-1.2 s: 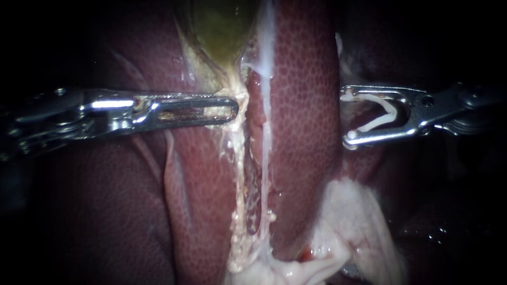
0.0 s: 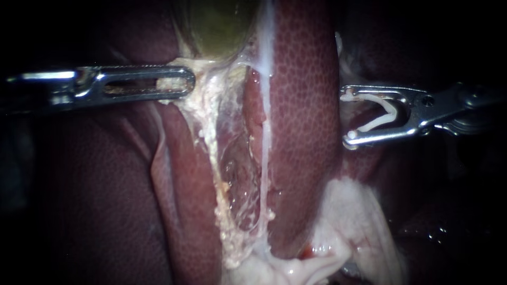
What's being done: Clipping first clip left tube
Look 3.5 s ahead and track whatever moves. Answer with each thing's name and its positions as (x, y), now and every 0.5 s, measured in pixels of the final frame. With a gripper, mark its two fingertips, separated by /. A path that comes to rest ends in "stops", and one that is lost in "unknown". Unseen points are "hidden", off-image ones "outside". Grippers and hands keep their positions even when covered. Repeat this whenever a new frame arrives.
white surgical clip: (374, 113) (333, 140) (292, 166) (252, 183) (240, 188) (229, 203) (222, 213) (214, 215)
cream-colored tissue duct: (214, 158) (213, 158) (212, 158) (212, 158) (211, 158) (208, 158) (205, 158) (204, 158)
right gripper: (341, 92)/(345, 144) (303, 119)/(305, 171) (263, 145)/(264, 196) (225, 164)/(226, 211) (213, 168)/(214, 214) (204, 181)/(205, 229) (193, 193)/(199, 239) (185, 196)/(191, 241)

